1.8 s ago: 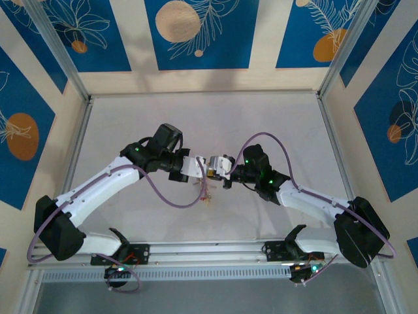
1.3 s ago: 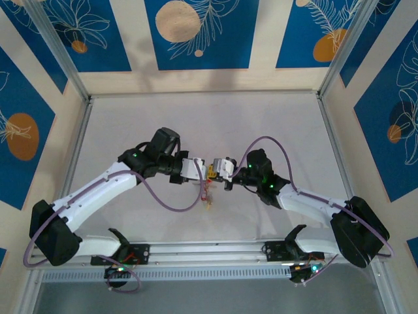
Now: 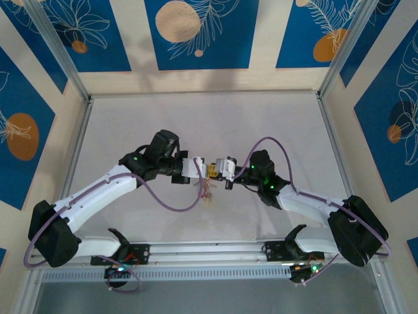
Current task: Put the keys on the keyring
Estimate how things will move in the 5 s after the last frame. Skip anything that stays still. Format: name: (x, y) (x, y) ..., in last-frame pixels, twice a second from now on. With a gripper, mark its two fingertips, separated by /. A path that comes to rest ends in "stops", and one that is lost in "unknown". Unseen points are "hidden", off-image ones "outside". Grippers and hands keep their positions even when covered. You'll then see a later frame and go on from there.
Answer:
key with red tag: (206, 181) (206, 181) (205, 181) (204, 180) (204, 179) (208, 176) (216, 180) (217, 182) stops
key with yellow tag: hidden hidden hidden hidden hidden hidden (150, 159) (150, 159) (150, 159) (151, 161) (167, 159)
robot's left gripper: (202, 170)/(202, 170) (199, 170)/(199, 170) (199, 172)/(199, 172) (200, 172)/(200, 172) (200, 172)/(200, 172) (195, 155)/(196, 167) (142, 131)/(157, 132) (148, 144)/(155, 143) (151, 156)/(157, 157) (153, 158)/(154, 158) (163, 158)/(163, 158)
robot's right gripper: (205, 170)/(205, 170) (208, 174)/(209, 168) (205, 174)/(205, 169) (202, 173)/(203, 169) (201, 172)/(201, 172) (208, 166)/(208, 165) (211, 164)/(212, 163) (212, 164)/(212, 163) (213, 164)/(213, 163) stops

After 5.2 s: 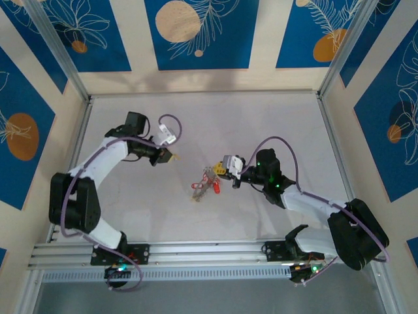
large metal keyring with tagged keys: (204, 183) (202, 187) (199, 190) (199, 190) (199, 191) (200, 193) (204, 194) (207, 190) stops
key with red tag: (216, 184) (214, 188) (212, 190) (212, 191) (212, 191) (213, 192) (217, 193) (214, 186) stops
key with yellow tag: (175, 158) (187, 163) (197, 169) (199, 173) (199, 174) (198, 177) (198, 178) (199, 179) (199, 178) (199, 178) (199, 173)
robot's left gripper: (174, 157)/(174, 157) (194, 166)/(194, 166) (198, 167)/(198, 167) (201, 170)/(201, 170) (198, 170)/(198, 170) (198, 170)/(198, 170) (197, 171)/(197, 171) (197, 170)/(197, 170) (200, 168)/(200, 169) (200, 167)/(200, 175) (199, 165)/(199, 170)
robot's right gripper: (214, 168)/(214, 168) (208, 173)/(208, 172) (205, 174)/(205, 173) (204, 173)/(204, 173) (204, 172)/(204, 172) stops

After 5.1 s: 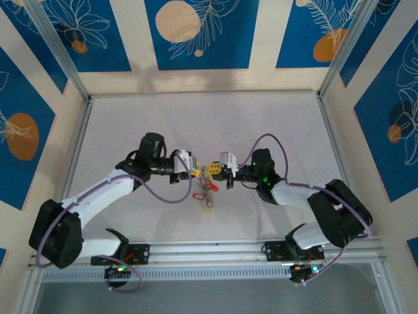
key with yellow tag: (199, 172) (201, 170) (202, 171) (204, 174) (206, 177) (206, 179) (205, 177) (204, 179) (202, 177) (202, 175) (206, 179)

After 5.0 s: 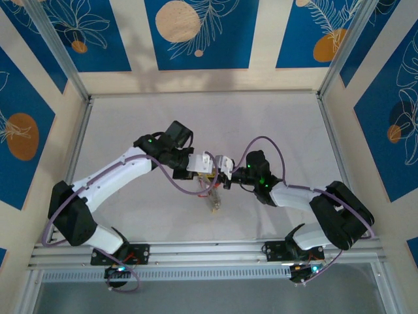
large metal keyring with tagged keys: (212, 192) (212, 192) (208, 188) (206, 188) (205, 189) (203, 188) (201, 186) stops
key with yellow tag: (206, 179) (202, 179) (201, 175) (202, 176) (203, 178) (199, 175) (199, 174) (202, 176) (203, 177) (197, 178) (196, 178)
robot's left gripper: (200, 172)/(200, 172) (199, 169)/(199, 175) (200, 168)/(200, 170) (199, 170)/(199, 170) (199, 172)/(199, 172) (197, 166)/(196, 169) (201, 169)/(201, 169) (199, 171)/(199, 171) (199, 171)/(199, 173) (191, 170)/(191, 173) (196, 166)/(196, 170)

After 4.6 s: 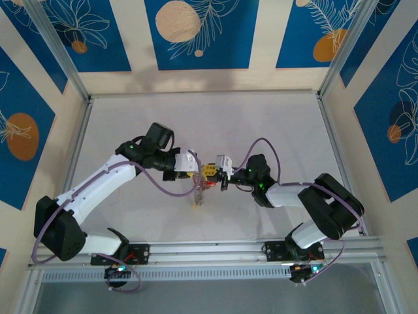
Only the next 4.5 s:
key with yellow tag: (195, 178) (196, 177) (197, 177) (199, 176) (199, 175) (201, 175) (206, 180) (202, 178) (199, 176) (197, 175)
robot's left gripper: (192, 169)/(192, 173) (196, 167)/(196, 170) (196, 170)/(196, 170) (199, 168)/(199, 174) (200, 168)/(200, 171) (199, 170)/(199, 170) (198, 172)/(198, 172) (199, 173)/(199, 173) (196, 170)/(195, 173) (199, 168)/(199, 173)

